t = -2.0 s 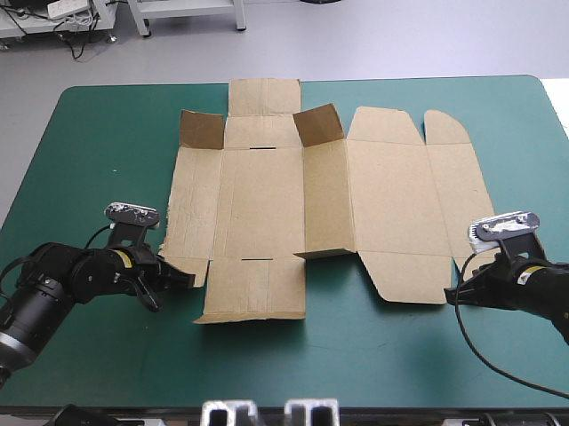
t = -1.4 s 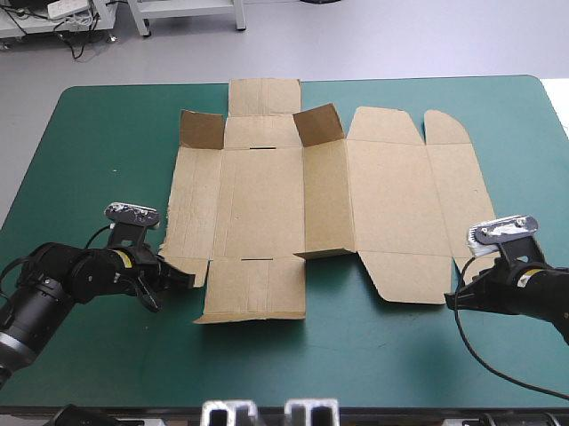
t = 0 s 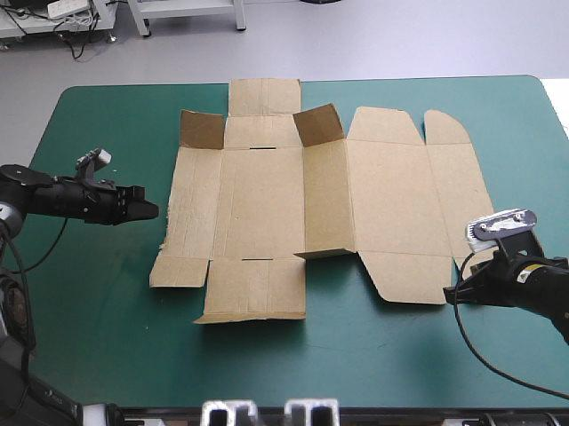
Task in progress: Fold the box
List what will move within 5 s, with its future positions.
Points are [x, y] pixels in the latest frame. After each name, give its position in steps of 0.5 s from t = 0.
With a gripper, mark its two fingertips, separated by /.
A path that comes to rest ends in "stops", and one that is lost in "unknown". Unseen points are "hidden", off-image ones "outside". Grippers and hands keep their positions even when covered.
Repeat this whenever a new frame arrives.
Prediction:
brown cardboard box: [324, 203] [324, 203] [325, 202] [327, 202] [333, 210] [343, 231] [310, 251] [301, 238] [294, 243] [286, 234] [286, 230]
left gripper: [158, 211]/[156, 215] [172, 226]/[156, 237] [204, 228]/[189, 239] [207, 221]/[201, 226] [213, 207]/[209, 211] [224, 160]/[221, 158] [248, 125]/[245, 121] [250, 119]/[246, 114] [250, 131]/[248, 126] [247, 126]/[246, 122] [247, 125]/[246, 121]
right gripper: [453, 294]/[456, 290] [451, 296]/[453, 292] [451, 296]/[453, 293] [451, 298]/[453, 294] [451, 297]/[453, 293] [449, 286]/[452, 283] [453, 256]/[455, 253] [465, 200]/[467, 196] [456, 169]/[458, 165] [440, 123]/[443, 120] [425, 110]/[427, 106]

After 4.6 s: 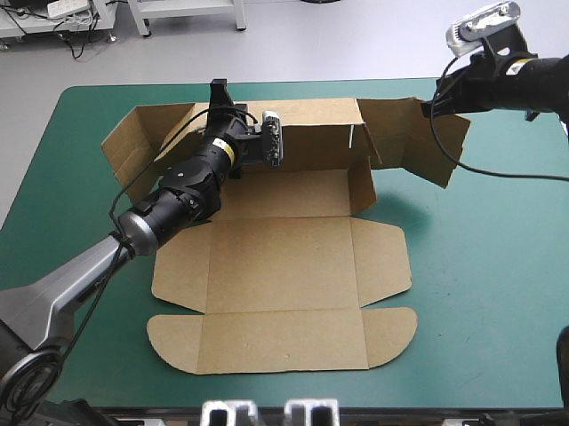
brown cardboard box: [284, 230] [287, 230] [289, 229] [282, 229] [272, 230] [271, 231] [271, 234] [271, 239] [273, 240] [278, 243] [289, 252]
left gripper: [246, 123]/[245, 119] [247, 126]/[246, 122] [248, 129]/[247, 124] [247, 129]/[246, 125] [246, 127]/[245, 123] [247, 129]/[246, 124] [248, 133]/[247, 129] [249, 139]/[248, 135] [251, 142]/[250, 138] [256, 147]/[255, 142] [276, 168]/[272, 129]
right gripper: [436, 110]/[438, 106] [421, 110]/[423, 106] [406, 110]/[408, 106] [396, 122]/[399, 119] [388, 157]/[391, 153] [380, 194]/[379, 172] [369, 207]/[375, 176] [353, 206]/[375, 177] [342, 183]/[372, 169] [350, 169]/[373, 164] [357, 159]/[370, 158]

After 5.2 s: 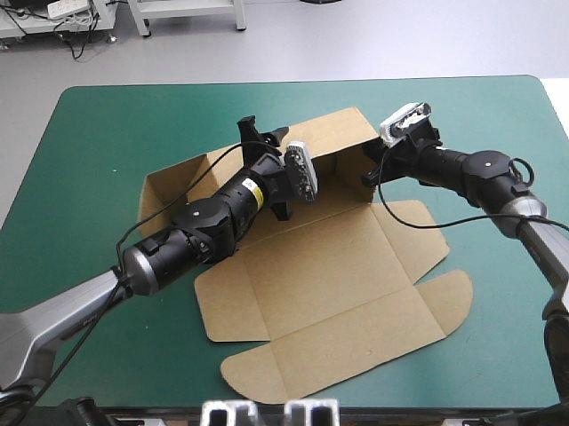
brown cardboard box: [309, 253] [330, 252] [349, 255] [355, 268] [353, 255] [349, 245] [350, 240] [342, 225] [344, 188] [347, 150] [340, 152]
left gripper: [298, 184]/[287, 128] [268, 184]/[240, 134] [225, 181]/[187, 143] [149, 171]/[134, 163] [147, 175]/[143, 172] [147, 176]/[143, 173] [149, 176]/[145, 173] [153, 174]/[150, 172] [159, 166]/[156, 163] [164, 157]/[162, 155] [176, 138]/[173, 139]
right gripper: [364, 149]/[374, 148] [385, 147]/[395, 147] [406, 150]/[416, 150] [418, 163]/[427, 163] [400, 143]/[411, 146] [394, 152]/[409, 154] [386, 173]/[408, 168] [383, 137]/[393, 139] [406, 105]/[416, 108] [429, 72]/[438, 78] [415, 66]/[423, 72]

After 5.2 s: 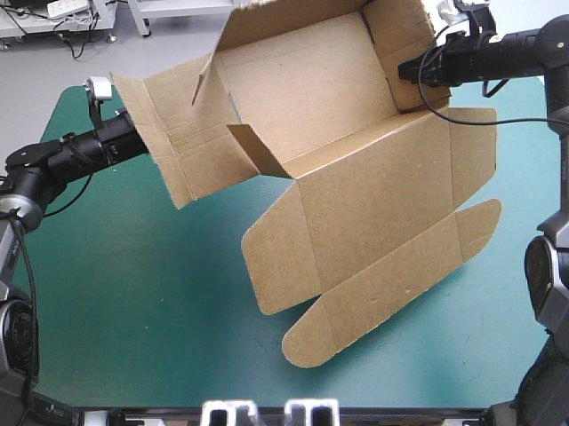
brown cardboard box: [334, 163] [351, 162] [367, 160] [365, 157] [357, 158] [331, 147] [330, 163] [325, 182] [324, 202] [323, 222] [323, 229]
left gripper: [184, 125]/[180, 129] [211, 120]/[208, 126] [238, 115]/[235, 124] [249, 109]/[233, 123] [245, 99]/[220, 117] [242, 102]/[216, 116] [248, 110]/[225, 122] [249, 123]/[231, 131] [251, 139]/[238, 143] [253, 155]/[245, 155] [257, 161]/[247, 160]
right gripper: [398, 70]/[406, 75] [404, 76]/[413, 80] [410, 82]/[419, 84] [400, 83]/[410, 85] [377, 86]/[387, 87] [369, 79]/[379, 80] [370, 90]/[380, 92] [372, 112]/[381, 113] [373, 136]/[382, 136] [374, 160]/[383, 159] [375, 170]/[387, 167]

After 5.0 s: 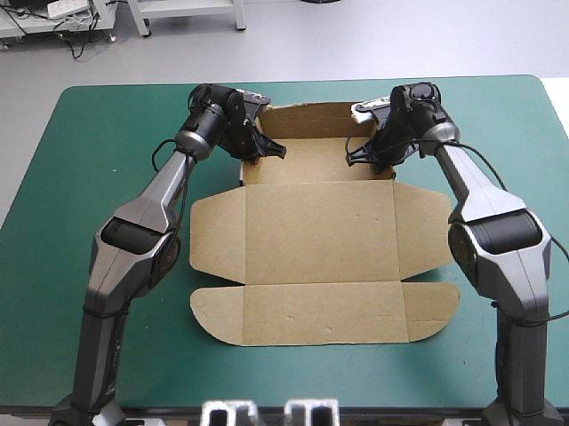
brown cardboard box: [323, 229] [324, 230] [326, 232] [326, 233] [326, 233] [343, 234] [399, 229] [466, 212] [496, 206] stops
left gripper: [255, 161]/[248, 160] [272, 163]/[238, 160] [257, 141]/[218, 138] [225, 128]/[207, 122] [153, 274]/[148, 271] [143, 279]/[140, 277] [145, 276]/[142, 274] [148, 270]/[145, 268] [149, 268]/[146, 265] [150, 268]/[146, 265] [154, 270]/[150, 267]
right gripper: [377, 170]/[386, 167] [359, 177]/[398, 166] [355, 154]/[391, 145] [374, 129]/[402, 118] [378, 143]/[409, 130] [375, 164]/[398, 158] [431, 154]/[439, 152] [528, 147]/[532, 144] outside [517, 69]/[521, 66] [480, 175]/[484, 171]

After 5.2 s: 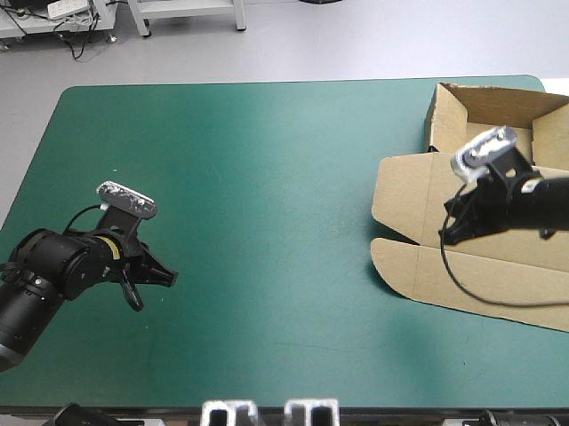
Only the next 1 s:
left gripper: [156, 271]/[152, 268] [158, 280]/[154, 278] [138, 291]/[134, 288]
right gripper: [461, 232]/[464, 228] [456, 306]/[460, 302] [456, 309]/[460, 305]

